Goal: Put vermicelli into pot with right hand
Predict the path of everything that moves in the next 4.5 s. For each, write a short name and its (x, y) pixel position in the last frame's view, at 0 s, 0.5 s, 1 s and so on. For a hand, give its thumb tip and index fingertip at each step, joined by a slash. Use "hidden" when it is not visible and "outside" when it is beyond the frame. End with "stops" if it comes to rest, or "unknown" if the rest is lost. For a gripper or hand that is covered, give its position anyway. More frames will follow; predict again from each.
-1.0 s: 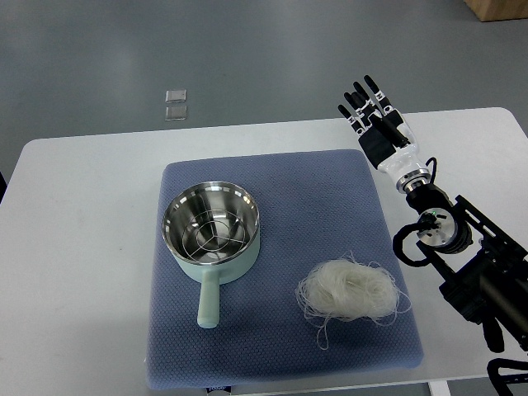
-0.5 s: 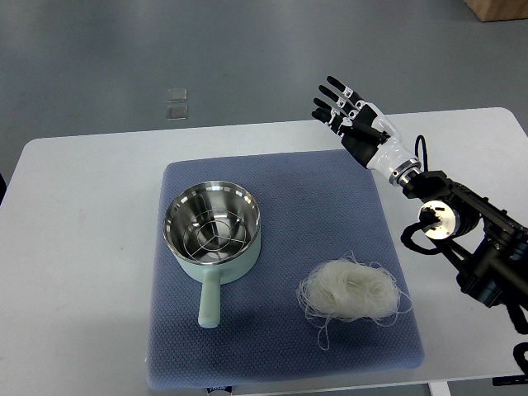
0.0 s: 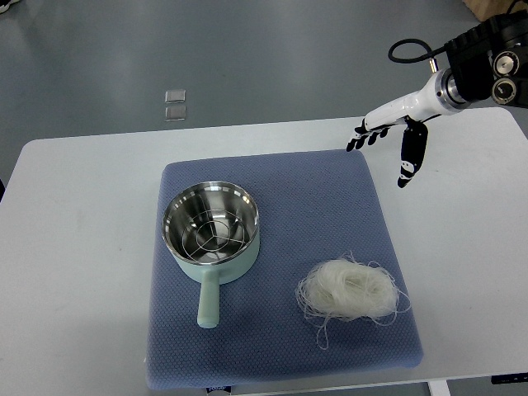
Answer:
white vermicelli bundle: (349, 291) (349, 291) (349, 291) (349, 292) (352, 276) (360, 237) (320, 178) (234, 177) (201, 206) (210, 224)
right robot hand: (401, 185)/(348, 149) (384, 230)/(334, 192) (367, 276)/(320, 235) (365, 297)/(321, 254) (363, 292)/(326, 250) (362, 247)/(339, 211) (318, 185)/(299, 145) (231, 182)/(210, 141) (200, 199)/(171, 156) (214, 199)/(172, 148)

